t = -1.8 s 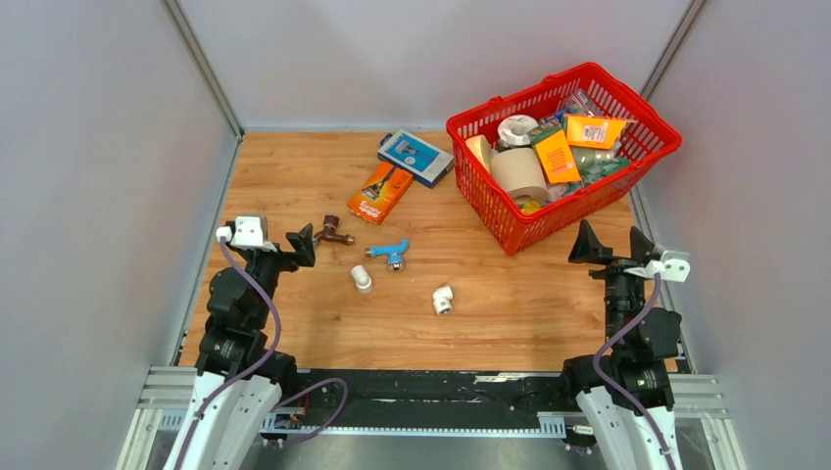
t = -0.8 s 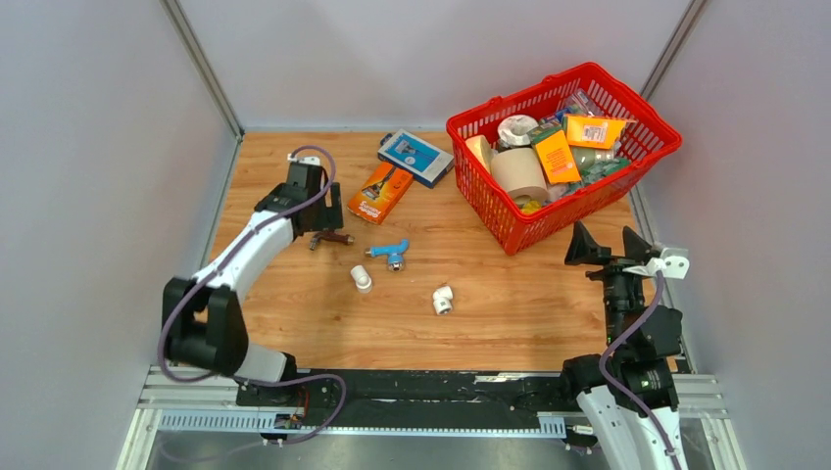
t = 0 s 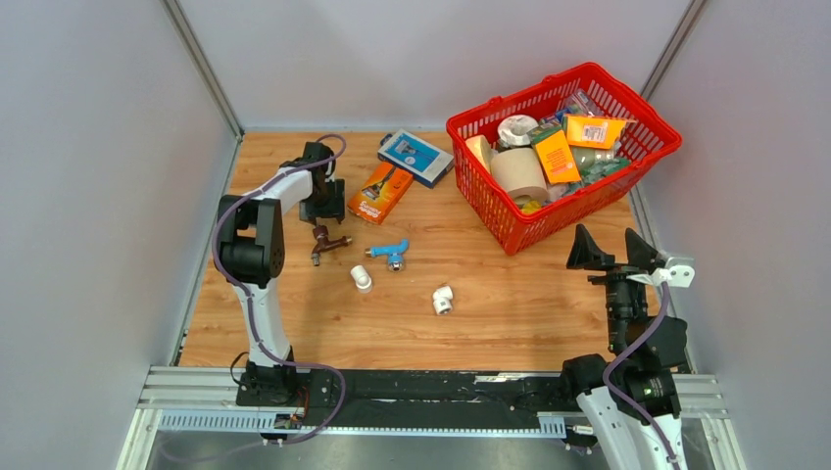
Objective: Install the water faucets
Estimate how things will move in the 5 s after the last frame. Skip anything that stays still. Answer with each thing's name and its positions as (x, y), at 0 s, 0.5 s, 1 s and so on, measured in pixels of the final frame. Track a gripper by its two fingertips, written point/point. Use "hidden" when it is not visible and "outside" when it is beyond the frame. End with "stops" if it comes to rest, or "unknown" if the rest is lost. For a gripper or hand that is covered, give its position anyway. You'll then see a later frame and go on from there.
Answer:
brown faucet with chrome cap: (327, 243) (327, 243) (327, 243) (330, 245) (350, 243) (366, 243) (372, 247) (373, 247) (395, 233) (409, 232) (412, 235)
robot's left gripper: (316, 223)/(339, 221) (309, 233)/(338, 228) (309, 237)/(333, 228) (319, 241)/(328, 237) (331, 220)/(342, 216) (356, 231)/(368, 226) (360, 232)/(372, 228) (360, 230)/(372, 226) (346, 223)/(375, 224) (377, 230)/(395, 251) (408, 240)/(410, 255)
robot's right gripper: (578, 225)/(624, 228) (576, 224)/(622, 227) (574, 225)/(621, 227) (557, 224)/(602, 221) (504, 226)/(537, 211) (406, 266)/(431, 243) (384, 256)/(404, 243) (375, 250)/(380, 247) (401, 241)/(406, 237) (419, 243)/(421, 237) (422, 245)/(422, 237)

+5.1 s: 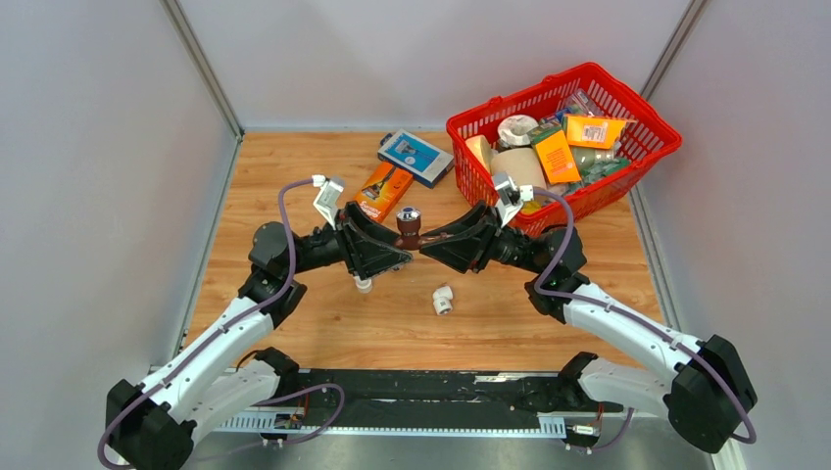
brown faucet with chrome cap: (412, 235) (406, 239) (403, 241) (400, 239) (399, 239) (395, 237) (376, 232) (338, 230) (297, 239) (268, 249) (264, 249)
robot's left gripper: (410, 241)/(411, 254) (418, 249)/(418, 253) (408, 248)/(408, 252) (408, 249)/(408, 253) (407, 244)/(409, 256) (411, 243)/(412, 252) (402, 240)/(403, 244) (344, 238)/(352, 239) (292, 248)/(302, 248) (267, 252)/(278, 251) (266, 252)/(277, 250)
robot's right gripper: (421, 246)/(421, 238) (414, 250)/(414, 242) (424, 256)/(428, 231) (423, 252)/(425, 234) (421, 247)/(421, 241) (416, 250)/(416, 243) (413, 255)/(418, 234) (427, 270)/(451, 258) (375, 286)/(401, 268) (353, 295)/(376, 277) (359, 290)/(379, 275)

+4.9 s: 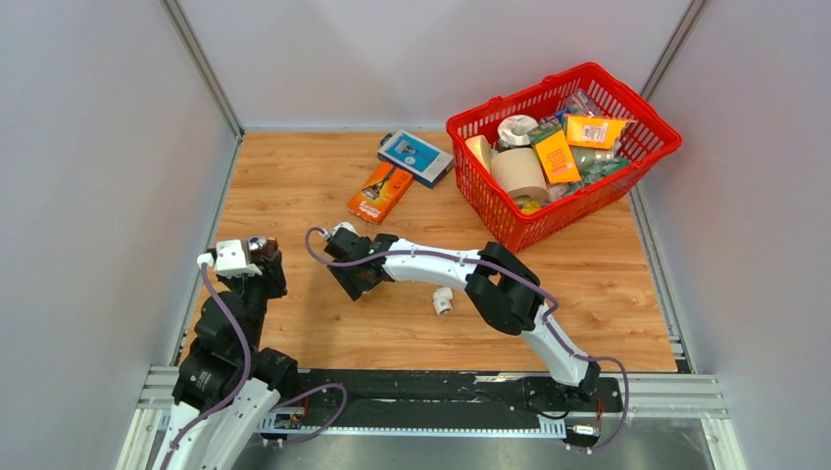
brown faucet with chrome cap: (264, 249) (266, 249) (268, 249) (270, 249) (290, 247) (331, 238) (360, 225) (374, 217) (375, 221) (380, 218) (385, 202)
white plastic elbow fitting: (361, 278) (361, 278) (361, 278) (361, 278) (377, 279) (411, 237) (437, 219) (446, 220) (442, 228) (440, 221) (442, 204)
robot's left gripper: (266, 252)/(277, 250) (268, 251)/(279, 250) (270, 251)/(281, 250) (272, 251)/(283, 250) (294, 248)/(305, 249) (345, 242)/(353, 244) (378, 230)/(382, 231) (392, 218)/(394, 220) (393, 228)/(391, 229) (397, 230)/(394, 231) (405, 208)/(402, 207)
robot's right gripper: (359, 291)/(378, 274) (356, 286)/(373, 272) (359, 284)/(371, 273) (360, 282)/(370, 275) (372, 287)/(382, 279) (399, 234)/(409, 228) (436, 215)/(444, 209) (444, 221)/(451, 210) (436, 237)/(440, 219) (434, 232)/(435, 212) (438, 212)/(438, 194)

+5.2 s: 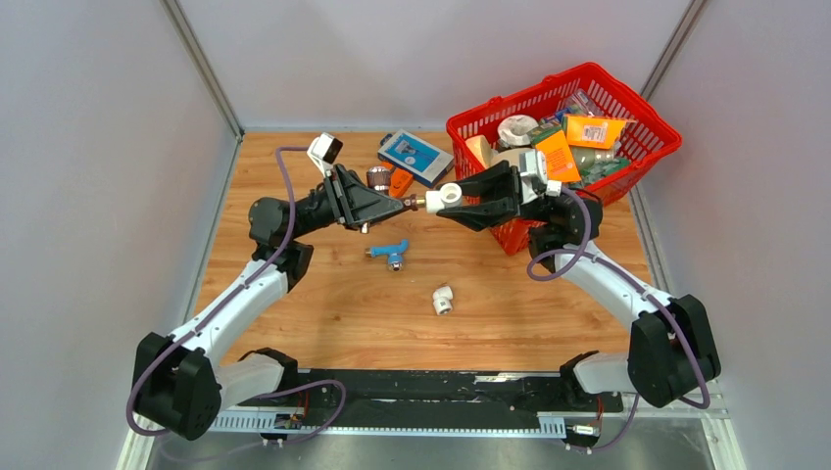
brown faucet with chrome cap: (387, 196) (388, 192) (391, 191) (392, 194) (391, 193) (390, 192) (388, 192) (384, 191) (378, 190) (371, 187) (374, 194)
white plastic elbow fitting: (443, 197) (444, 193) (448, 191) (448, 191) (447, 189) (444, 188) (442, 188) (439, 185) (435, 181) (433, 182) (433, 195)
robot's right gripper: (439, 207)/(438, 189) (441, 202)/(440, 184) (443, 201)/(443, 182) (443, 201)/(443, 183) (441, 201)/(440, 182) (438, 201)/(436, 183) (436, 202)/(434, 185) (433, 196)/(432, 179) (430, 193)/(428, 176) (423, 194)/(419, 178) (424, 208)/(421, 189)

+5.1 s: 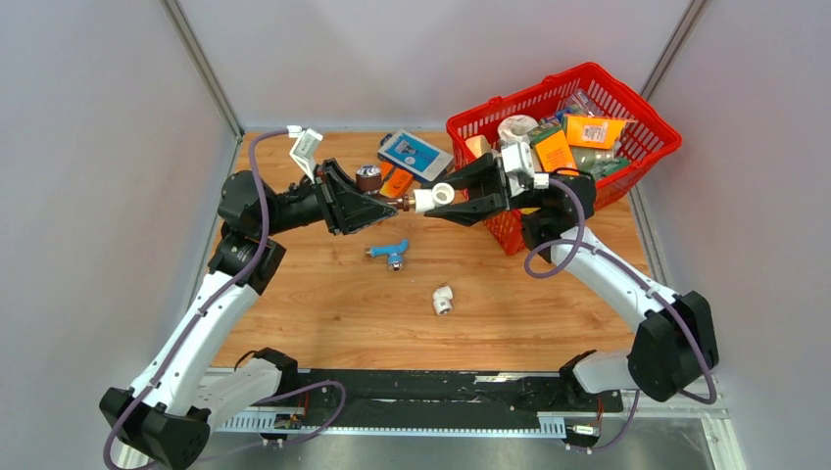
white plastic elbow fitting: (434, 197) (432, 197) (431, 196) (428, 192) (425, 187) (422, 180) (426, 187) (428, 193) (426, 191) (423, 182) (418, 172)
robot's right gripper: (423, 210)/(420, 191) (423, 212)/(420, 192) (422, 209)/(420, 188) (421, 207)/(419, 186) (419, 199)/(417, 178) (412, 192)/(411, 173) (418, 201)/(415, 182) (420, 206)/(417, 188) (419, 205)/(415, 187) (417, 197)/(414, 181) (413, 181)/(410, 171)

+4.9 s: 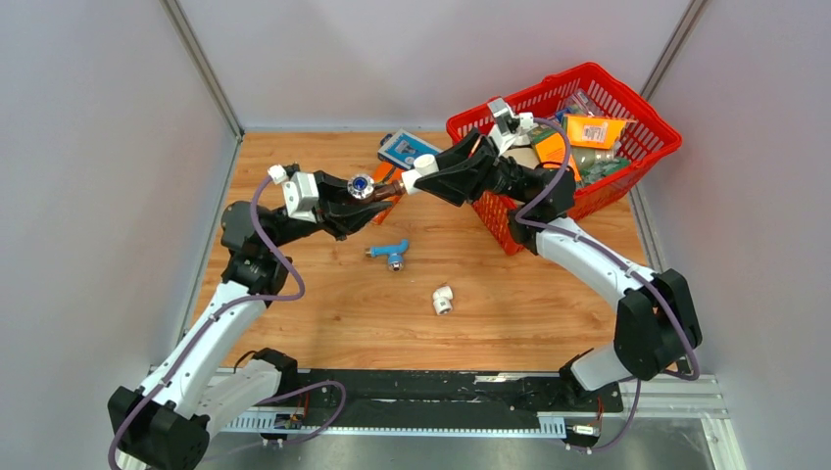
brown faucet with chrome cap: (370, 192) (372, 201) (365, 207) (345, 209) (331, 226) (321, 238) (311, 245) (306, 245) (305, 246) (312, 247) (322, 247)
white plastic elbow fitting: (419, 171) (415, 176) (411, 187) (411, 192) (408, 234) hidden (421, 304) (421, 305) (421, 306) hidden hidden
robot's left gripper: (391, 190)/(395, 202) (388, 196)/(394, 208) (386, 206)/(390, 215) (368, 210)/(368, 212) (342, 227)/(348, 228) (325, 243)/(333, 243) (318, 253)/(327, 253) (309, 253)/(318, 253) (308, 253)/(317, 252) (309, 253)/(318, 252) (330, 256)/(338, 256)
robot's right gripper: (413, 180)/(411, 169) (411, 180)/(408, 175) (406, 191)/(406, 182) (410, 201)/(412, 185) (401, 240)/(408, 230) (399, 294)/(407, 284) (409, 305)/(418, 294) (409, 304)/(424, 287) (415, 310)/(427, 297) (420, 313)/(427, 305) (408, 282)/(415, 271)

